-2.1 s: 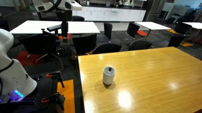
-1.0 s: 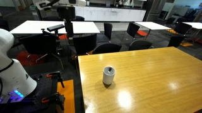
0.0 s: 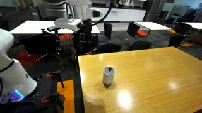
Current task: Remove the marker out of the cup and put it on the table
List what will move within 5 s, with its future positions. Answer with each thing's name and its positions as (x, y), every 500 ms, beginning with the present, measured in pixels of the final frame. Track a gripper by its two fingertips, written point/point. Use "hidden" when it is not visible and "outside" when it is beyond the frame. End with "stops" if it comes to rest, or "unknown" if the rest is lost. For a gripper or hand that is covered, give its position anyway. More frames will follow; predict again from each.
gripper: (94, 54)/(82, 50) (96, 58)/(83, 55) (99, 60)/(87, 55) (105, 65)/(95, 60) (106, 67)/(97, 62) (109, 69)/(101, 65) (111, 70)/(103, 67) (110, 70)/(104, 67) (111, 70)/(105, 68) (112, 71)/(107, 69) (112, 71)/(107, 69)

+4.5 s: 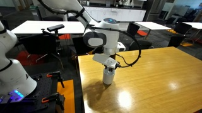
white marker with black cap: (109, 74) (109, 74) (109, 74) (109, 74) (109, 74) (108, 74) (109, 73) (109, 72) (111, 65) (110, 57) (104, 52)
gripper: (112, 71)/(107, 69) (112, 72)/(107, 69) (112, 72)/(107, 70) (112, 73)/(107, 71) (112, 73)/(107, 71) (110, 72)/(108, 71) (110, 72)/(108, 71) (111, 69)/(109, 68) (112, 63)/(110, 62) (114, 52)/(112, 51) (105, 47)/(103, 47)

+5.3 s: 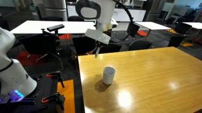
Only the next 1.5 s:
white marker with black cap: (98, 51) (95, 56) (96, 63) (97, 67)
gripper: (101, 48)/(98, 47) (97, 52)/(95, 51) (100, 54)/(92, 50) (101, 53)/(91, 47)

